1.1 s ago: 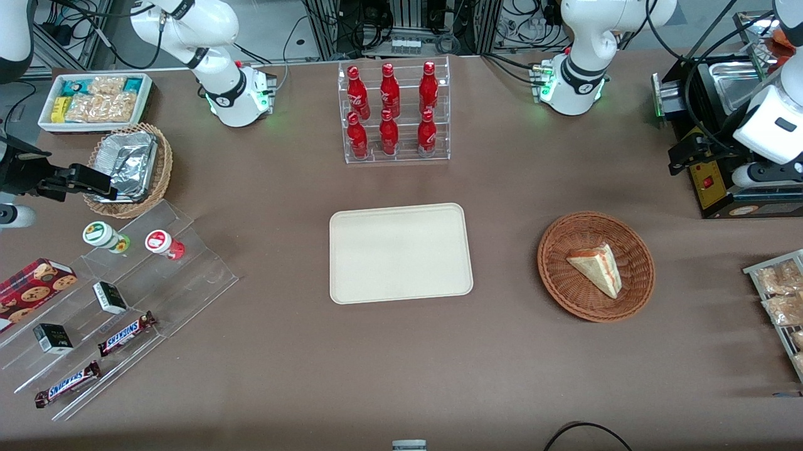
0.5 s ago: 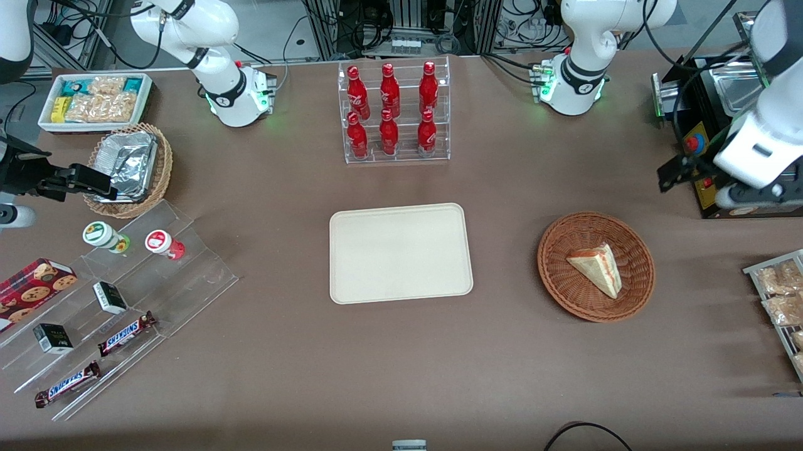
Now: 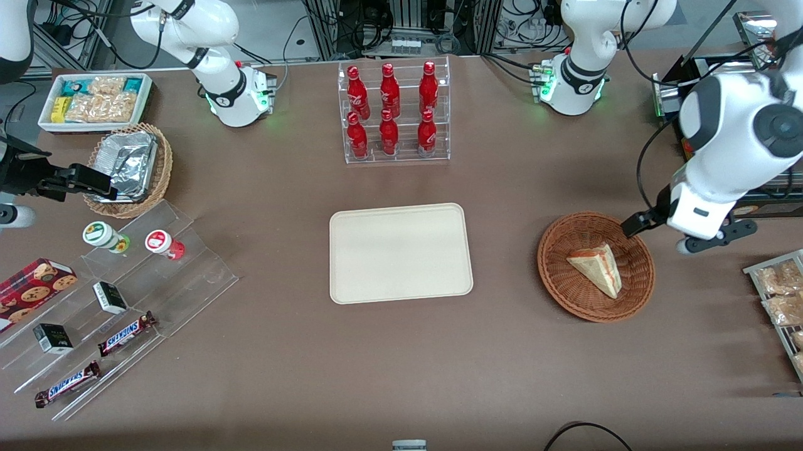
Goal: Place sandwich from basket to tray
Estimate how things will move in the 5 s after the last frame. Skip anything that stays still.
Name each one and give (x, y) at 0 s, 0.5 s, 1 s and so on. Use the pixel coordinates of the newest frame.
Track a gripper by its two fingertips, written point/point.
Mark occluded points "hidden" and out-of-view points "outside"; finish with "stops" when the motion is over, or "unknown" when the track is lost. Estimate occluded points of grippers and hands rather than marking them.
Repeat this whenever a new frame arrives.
triangular sandwich: (598, 268) (598, 268) (598, 268) (598, 268) (599, 268) (582, 255) (517, 244) (449, 244) (409, 244) (401, 245) (398, 246)
gripper: (628, 234)/(666, 221) (598, 259)/(629, 240) (598, 265)/(627, 246) (591, 272)/(618, 254) (593, 268)/(607, 258) (602, 253)/(610, 248) (508, 222)/(515, 221) (426, 224)/(432, 223) (403, 232)/(408, 231) (397, 234)/(403, 234) (388, 232)/(417, 231)

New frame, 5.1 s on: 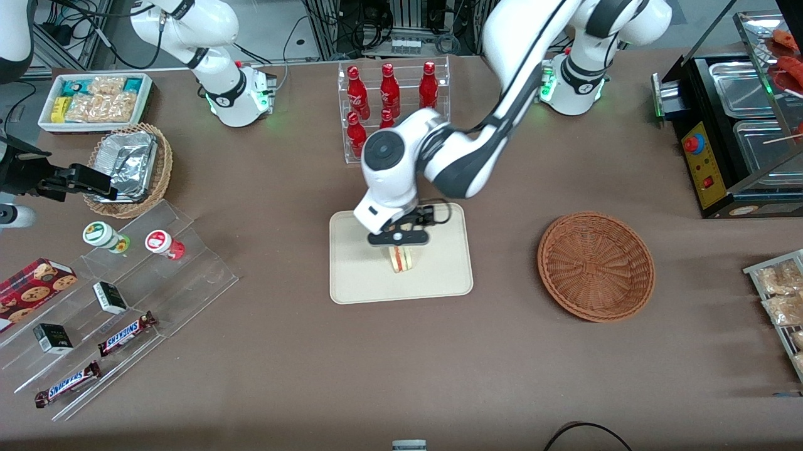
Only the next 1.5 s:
gripper: (391, 231)/(422, 229) (471, 220)/(515, 209) (581, 184)/(630, 177) (649, 174)/(700, 168)

